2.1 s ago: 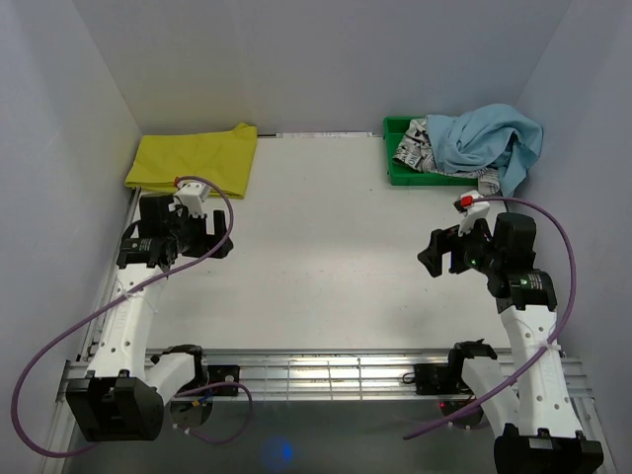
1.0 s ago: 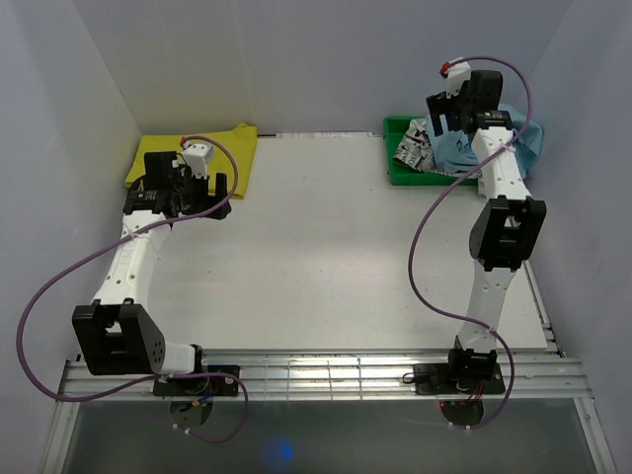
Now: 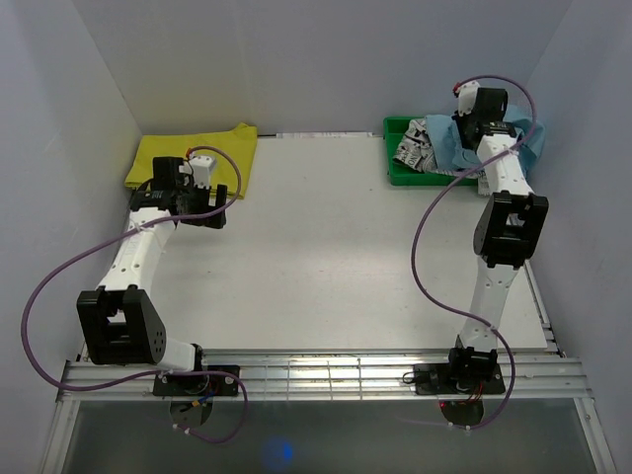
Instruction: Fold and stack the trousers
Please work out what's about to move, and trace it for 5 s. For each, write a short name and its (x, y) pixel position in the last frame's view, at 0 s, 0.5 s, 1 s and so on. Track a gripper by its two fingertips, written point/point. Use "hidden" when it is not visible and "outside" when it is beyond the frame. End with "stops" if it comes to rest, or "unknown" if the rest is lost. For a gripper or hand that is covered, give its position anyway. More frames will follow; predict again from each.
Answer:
light blue trousers: (487, 141) (421, 149) (370, 165) (345, 195) (364, 246) (373, 246) (371, 247) (365, 249) (334, 244) (328, 276) (321, 279)
robot's left gripper: (194, 215)/(224, 221) (194, 209)/(225, 210) (197, 197)/(227, 197) (208, 193)/(235, 196) (255, 219)/(276, 230) (290, 221)/(308, 234) (296, 219)/(311, 231) (299, 237)/(299, 237) (214, 226)/(214, 226) (178, 261)/(178, 261) (163, 235)/(179, 242)
robot's right gripper: (469, 138)/(472, 136) (452, 72)/(456, 70) (341, 64)/(345, 61) (343, 116)/(346, 113) (422, 207)/(453, 191) (394, 191)/(415, 176) (359, 217)/(376, 201) (378, 222)/(379, 222) (432, 158)/(433, 158) (486, 235)/(489, 234) (475, 214)/(498, 196)

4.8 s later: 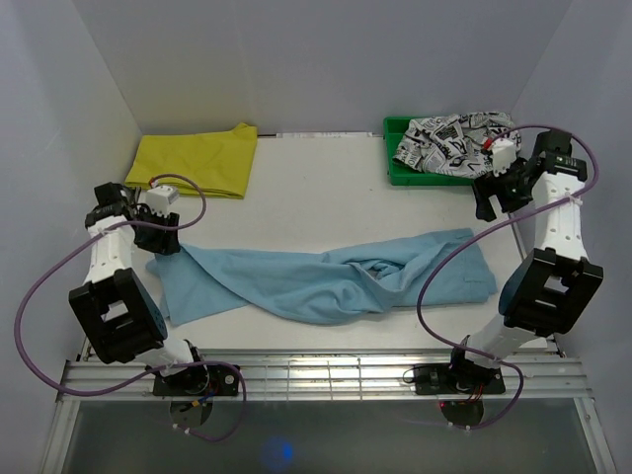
light blue trousers: (321, 279) (321, 279) (321, 279) (320, 279) (321, 277) (314, 258) (309, 243) (314, 254) (316, 261) (316, 261) (306, 254)
robot's left gripper: (164, 244)/(180, 249) (171, 245)/(182, 255) (166, 243)/(176, 254) (168, 239)/(176, 252) (174, 243)/(177, 248) (166, 236)/(166, 236) (118, 223)/(118, 223) (151, 297)/(153, 300) (142, 266)/(152, 275) (150, 260)/(161, 265) (154, 278)/(163, 281)
robot's right gripper: (477, 216)/(504, 202) (456, 254)/(465, 230) (457, 253)/(459, 226) (450, 237)/(450, 237) (456, 230)/(456, 229) (473, 221)/(473, 220) (493, 227)/(493, 227) (496, 259)/(496, 259) (490, 278)/(490, 278) (493, 262)/(493, 262) (492, 262)/(493, 262)

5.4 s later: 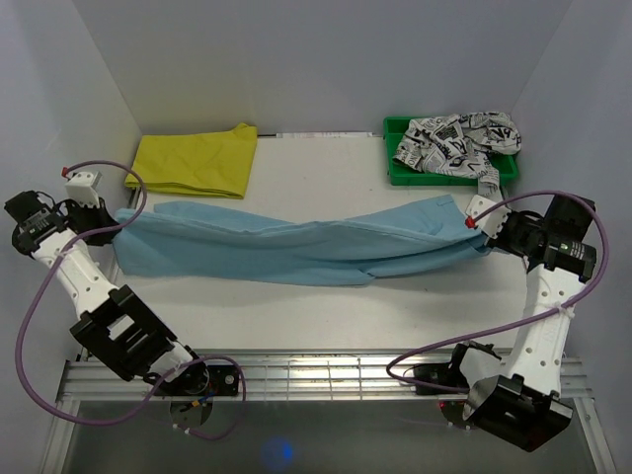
light blue trousers: (294, 244) (313, 242) (318, 249) (318, 293) (284, 269) (254, 246) (298, 249) (308, 238) stops
robot's left gripper: (119, 225)/(119, 225) (158, 193)/(158, 193) (170, 227)/(170, 227) (135, 276)/(135, 276) (80, 234)/(80, 234) (31, 214)/(31, 214) (101, 198)/(101, 198) (144, 194)/(145, 194) (125, 203)/(150, 203) (165, 286)/(181, 300) (176, 303)/(186, 316)
robot's right gripper: (501, 227)/(501, 227) (461, 202)/(461, 202) (456, 250)/(456, 249) (467, 281)/(467, 281) (492, 226)/(492, 226) (508, 209)/(508, 209) (495, 180)/(495, 180) (466, 178)/(468, 177) (475, 181)/(497, 154) (461, 290)/(472, 263) (450, 283)/(459, 258)

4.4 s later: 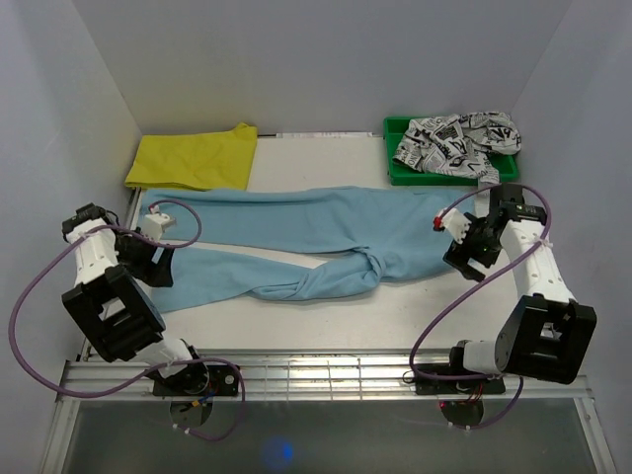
robot's left gripper: (154, 269)/(172, 282) (175, 304)/(190, 320) (172, 272)/(172, 272) (170, 283)/(184, 300) (174, 303)/(181, 314) (173, 248)/(173, 248) (177, 214)/(177, 214) (173, 216)/(173, 216) (146, 244)/(146, 244) (148, 247)/(151, 244) (103, 227)/(132, 224)
robot's right gripper: (466, 276)/(479, 248) (451, 286)/(461, 259) (455, 279)/(461, 263) (460, 258)/(466, 242) (459, 255)/(466, 239) (460, 256)/(465, 241) (460, 251)/(465, 236) (416, 246)/(421, 228) (434, 237)/(440, 222) (448, 236)/(453, 221) (451, 241)/(456, 225)

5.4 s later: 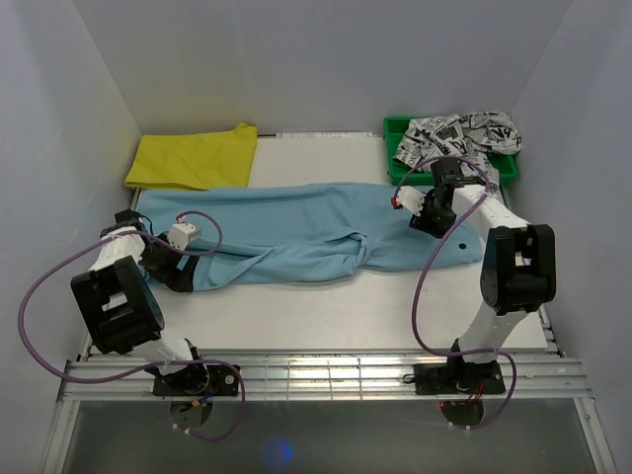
light blue trousers: (301, 232) (300, 232) (300, 231) (306, 226) (308, 225) (308, 225) (301, 223) (299, 217) stops
robot's left gripper: (172, 275)/(192, 289) (176, 283)/(181, 290) (167, 248)/(167, 248) (177, 234)/(177, 234) (177, 236)/(177, 236) (178, 246)/(178, 246) (163, 260)/(163, 260) (174, 215)/(174, 215) (149, 212)/(169, 204) (161, 252)/(182, 246) (168, 259)/(189, 252)
robot's right gripper: (437, 237)/(442, 221) (439, 244)/(444, 229) (441, 243)/(446, 228) (451, 240)/(456, 225) (448, 233)/(455, 209) (443, 266)/(444, 254) (462, 218)/(462, 218) (436, 196)/(436, 195) (441, 203)/(446, 182) (440, 205)/(446, 186) (419, 241)/(423, 225)

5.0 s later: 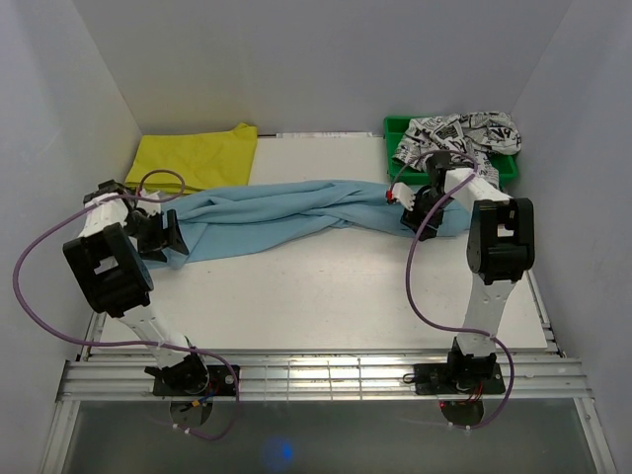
light blue trousers: (298, 215) (298, 215) (298, 215) (298, 215) (298, 215) (298, 215) (294, 216) (295, 223) (306, 246) stops
robot's left gripper: (168, 259)/(188, 252) (179, 258)/(185, 256) (180, 255)/(188, 251) (180, 257)/(191, 252) (180, 257)/(191, 252) (182, 248)/(182, 248) (166, 214)/(166, 214) (108, 236)/(108, 236) (116, 291)/(121, 289) (122, 285)/(135, 288) (155, 334)/(164, 346)
robot's right gripper: (420, 239)/(423, 224) (419, 230)/(421, 223) (420, 217)/(425, 205) (420, 230)/(426, 217) (421, 238)/(426, 226) (424, 224)/(424, 224) (432, 199)/(432, 198) (472, 214)/(472, 214) (471, 283)/(471, 283) (463, 291)/(463, 291) (451, 278)/(451, 277)

